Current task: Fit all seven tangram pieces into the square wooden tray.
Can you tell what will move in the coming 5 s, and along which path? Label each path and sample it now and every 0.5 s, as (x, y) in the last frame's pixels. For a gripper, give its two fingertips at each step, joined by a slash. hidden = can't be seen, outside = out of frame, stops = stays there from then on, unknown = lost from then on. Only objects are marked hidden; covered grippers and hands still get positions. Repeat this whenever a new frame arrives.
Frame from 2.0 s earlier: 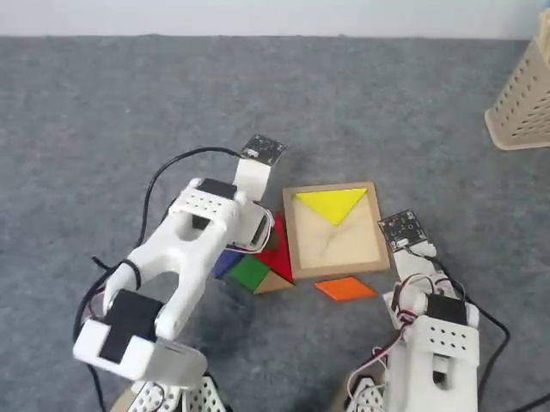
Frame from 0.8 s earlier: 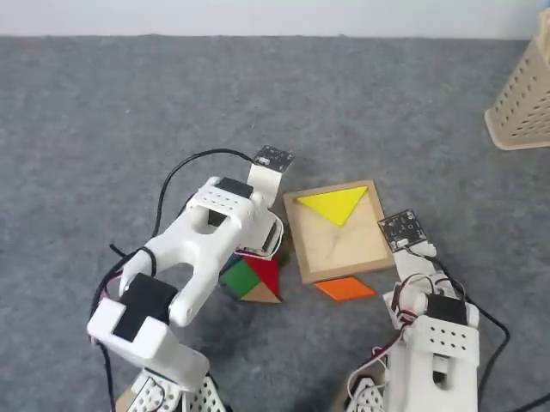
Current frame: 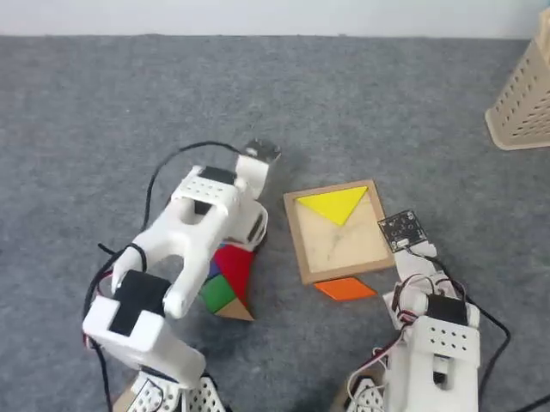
red large triangle: (237, 264) (237, 264) (237, 264) (236, 266) (230, 268) (234, 262) (263, 248) (292, 235) (304, 233) (301, 232) (298, 231)
green square: (217, 294) (217, 294) (217, 294) (216, 294) (206, 300) (193, 307) hidden hidden hidden hidden (193, 307)
left gripper: (259, 245)/(226, 238) (246, 245)/(210, 238) (246, 249)/(210, 241) (251, 254)/(215, 244) (245, 260)/(221, 248) (246, 250)/(234, 245) (271, 236)/(260, 233) (297, 222)/(285, 222) (306, 217)/(295, 220) (303, 216)/(292, 219) (300, 215)/(288, 218)

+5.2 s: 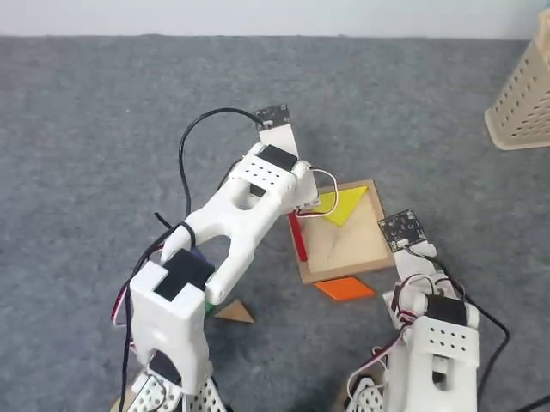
red large triangle: (297, 230) (300, 233) (302, 234) (311, 234) (316, 233) (316, 233) (316, 233) (316, 233) (316, 233) (314, 233) (304, 230)
square wooden tray: (339, 231) (339, 231) (339, 231) (339, 231) (339, 231) (339, 231) (339, 231) (339, 231) (339, 231) (337, 230) (327, 228)
yellow large triangle: (335, 203) (335, 203) (335, 203) (335, 203) (335, 203) (335, 203) (335, 203) (335, 203) (335, 203) (333, 203) (323, 201)
left gripper: (298, 215)/(287, 217) (303, 219)/(291, 220) (306, 218)/(292, 220) (317, 215)/(298, 217) (332, 214)/(306, 214) (325, 217)/(302, 214) (305, 218)/(288, 213) (290, 214)/(273, 209) (293, 208)/(271, 202) (292, 212)/(271, 205) (276, 202)/(254, 196)

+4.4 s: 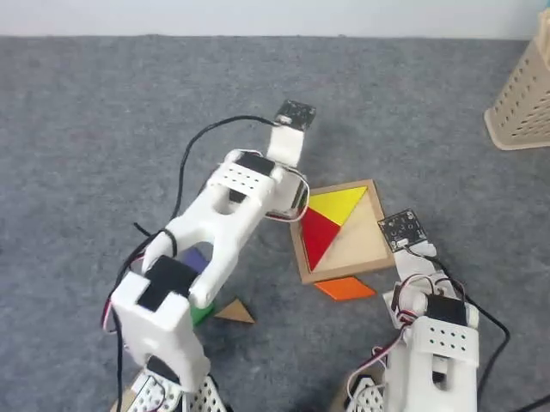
red large triangle: (316, 233) (306, 231) (296, 228) (293, 227) stops
square wooden tray: (339, 231) (329, 228) (318, 226) stops
yellow large triangle: (335, 203) (325, 201) (314, 199) stops
left gripper: (296, 214)/(274, 207) (279, 204)/(258, 198) (263, 194)/(241, 188) (266, 200)/(245, 193) (273, 212)/(253, 203) (264, 219)/(243, 210) (209, 245)/(187, 235) (186, 269)/(163, 257) (200, 253)/(176, 244) (197, 241)/(168, 236) (194, 229)/(161, 228)
right gripper: (396, 310)/(410, 305) (396, 310)/(410, 305) (396, 310)/(410, 305) (396, 310)/(410, 305) (396, 310)/(410, 305) (396, 310)/(410, 305) (396, 310)/(410, 305) (396, 310)/(410, 305) (389, 309)/(403, 302) (372, 307)/(387, 294) (356, 304)/(370, 285)

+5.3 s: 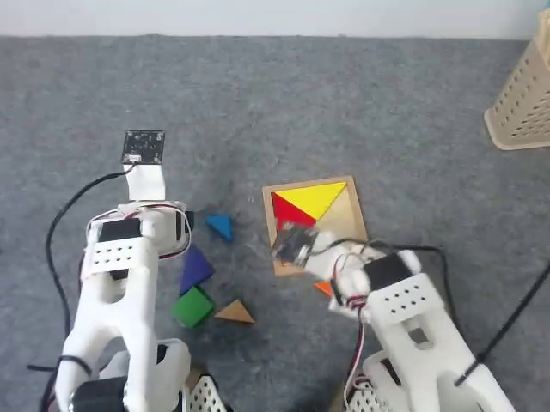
orange parallelogram: (345, 288) (345, 288) (345, 288) (345, 288) hidden hidden (358, 288) (348, 238) (325, 236) (320, 235) (325, 235)
right gripper: (345, 303)/(360, 281) (347, 304)/(355, 279) (349, 305)/(350, 277) (351, 306)/(345, 276) (350, 305)/(348, 279) (349, 303)/(351, 282) (342, 289)/(357, 274) (335, 239)/(354, 227) (312, 237)/(327, 221) (311, 240)/(319, 221) (323, 245)/(323, 223)

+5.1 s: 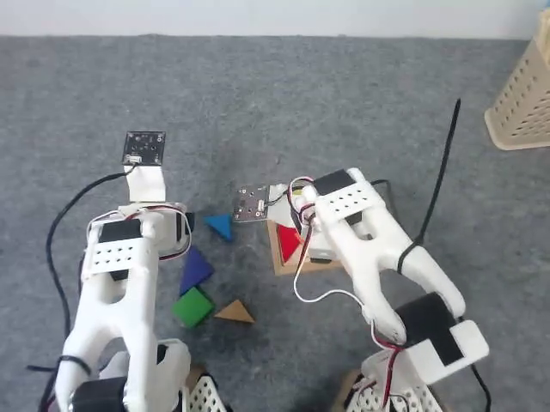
orange parallelogram: (327, 235) (339, 207) (343, 208) (343, 214) (345, 213) stops
left gripper: (192, 221)/(156, 223) (192, 221)/(156, 223) (192, 221)/(156, 223) (192, 221)/(156, 223) (192, 221)/(156, 223) (192, 221)/(156, 223) (208, 260)/(182, 250) (224, 299)/(208, 277) (235, 321)/(225, 294) (238, 318)/(229, 294) (241, 314)/(234, 294)
right gripper: (326, 245)/(324, 224) (331, 208)/(347, 200) (331, 205)/(352, 199) (334, 200)/(355, 195) (340, 211)/(357, 206) (357, 197)/(374, 191) (370, 238)/(386, 233) (384, 280)/(399, 274) (392, 305)/(407, 298) stops

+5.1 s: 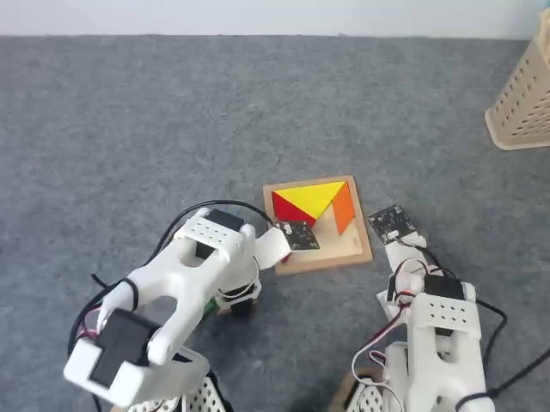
tan small triangle: (235, 304) hidden hidden hidden (334, 218) (330, 220) stops
left gripper: (242, 313)/(235, 294) (246, 276)/(236, 259) (291, 219)/(276, 210) (316, 203)/(299, 199) (338, 216)/(321, 211) (339, 217)/(319, 211) (340, 222)/(321, 213) (317, 205)/(296, 196) (227, 232)/(207, 219) (194, 291)/(176, 268) (205, 319)/(186, 290)

